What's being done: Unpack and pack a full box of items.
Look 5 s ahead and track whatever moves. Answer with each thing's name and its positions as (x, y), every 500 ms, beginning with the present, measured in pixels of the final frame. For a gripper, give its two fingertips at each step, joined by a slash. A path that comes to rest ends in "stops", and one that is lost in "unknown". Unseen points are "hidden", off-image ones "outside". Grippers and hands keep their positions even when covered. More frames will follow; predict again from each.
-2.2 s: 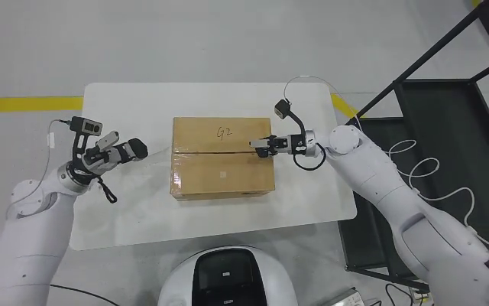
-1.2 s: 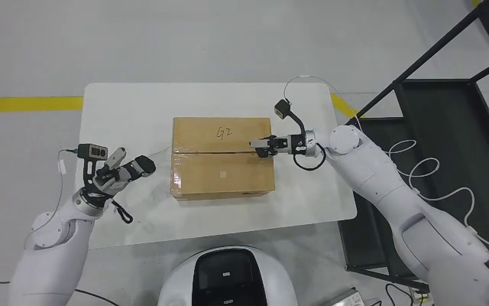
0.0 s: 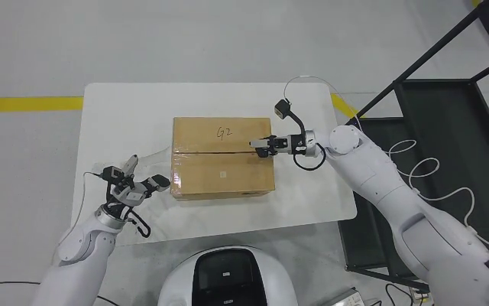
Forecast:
brown cardboard box: (222, 158) (224, 158) (224, 158) (224, 158) (224, 158) (224, 158) (224, 158) (224, 158) (226, 158) (233, 158) (235, 159)
clear packing tape strip: (136, 161) (137, 162) (137, 162) (137, 162) (137, 162) (136, 161) (137, 157) (144, 148) (161, 143) (175, 144) (187, 145)
robot's left gripper: (168, 175)/(133, 156) (171, 178)/(139, 157) (171, 178)/(139, 157) (161, 175)/(124, 155) (169, 174)/(146, 150) (160, 168)/(133, 148) (147, 150)/(146, 150) (155, 138)/(155, 138) (184, 135)/(184, 135) (198, 144)/(199, 140) (200, 154)/(211, 139)

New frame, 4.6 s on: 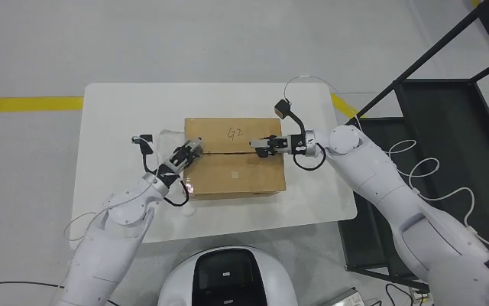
clear packing tape strip: (178, 144) (189, 145) (195, 146) (200, 147) (211, 149) (218, 151) (219, 150) (220, 150) (221, 153) stops
robot's left gripper: (198, 147)/(201, 138) (202, 152)/(212, 138) (218, 149)/(226, 135) (210, 147)/(212, 131) (229, 147)/(239, 133) (238, 147)/(248, 133) (239, 142)/(244, 125) (222, 142)/(221, 122) (250, 151)/(260, 133) (251, 143)/(251, 125) (204, 145)/(186, 129)
robot's right gripper: (251, 143)/(255, 148) (251, 143)/(255, 148) (251, 143)/(255, 148) (298, 133)/(286, 138) (331, 144)/(311, 145) (335, 148)/(315, 148) (335, 147)/(314, 147) (325, 145)/(307, 145) (321, 146)/(303, 147) (317, 147)/(301, 148) (280, 152)/(274, 155)

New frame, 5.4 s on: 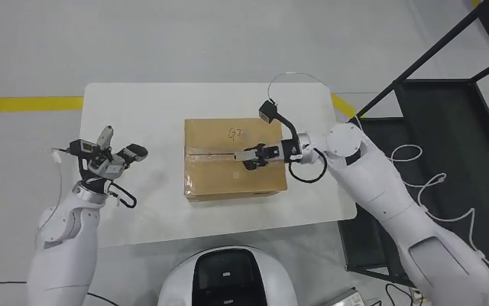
clear packing tape strip: (223, 154) (223, 154) (223, 154) (223, 154) (223, 154) (223, 154) (224, 154) (227, 154) (232, 154) stops
robot's left gripper: (145, 144)/(108, 128) (124, 145)/(82, 130) (112, 146)/(69, 131) stops
robot's right gripper: (237, 157)/(242, 160) (197, 157)/(209, 162) (174, 152)/(190, 159) (178, 143)/(199, 151) (185, 150)/(206, 158) (192, 154)/(210, 160) (210, 144)/(227, 156) (230, 140)/(247, 154) (256, 136)/(270, 154) (288, 128)/(295, 145) (309, 126)/(307, 141)

